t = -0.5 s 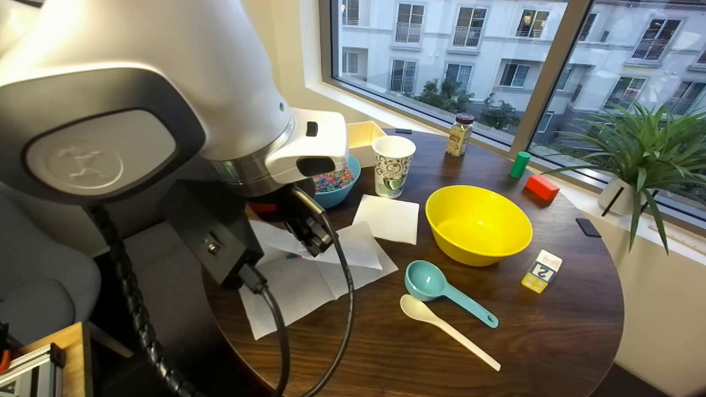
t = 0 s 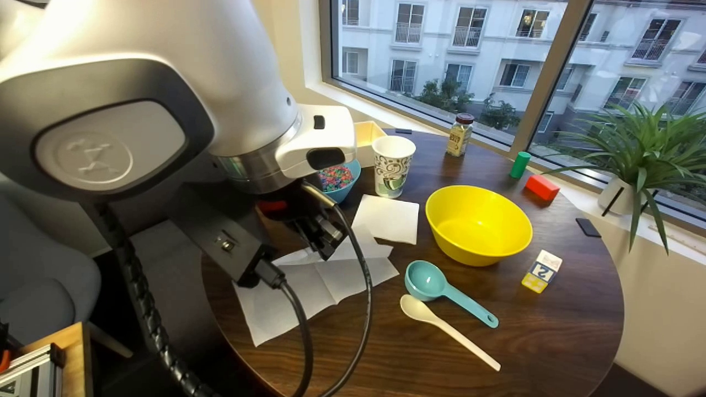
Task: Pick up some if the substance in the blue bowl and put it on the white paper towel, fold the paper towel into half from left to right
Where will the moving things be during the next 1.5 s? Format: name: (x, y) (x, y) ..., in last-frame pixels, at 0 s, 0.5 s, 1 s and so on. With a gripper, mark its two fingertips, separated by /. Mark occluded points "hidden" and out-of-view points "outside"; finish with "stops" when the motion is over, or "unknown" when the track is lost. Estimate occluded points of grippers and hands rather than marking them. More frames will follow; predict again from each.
gripper: (328, 255)/(321, 250) (346, 261)/(312, 242) (351, 241)/(307, 218) (325, 217)/(287, 191)

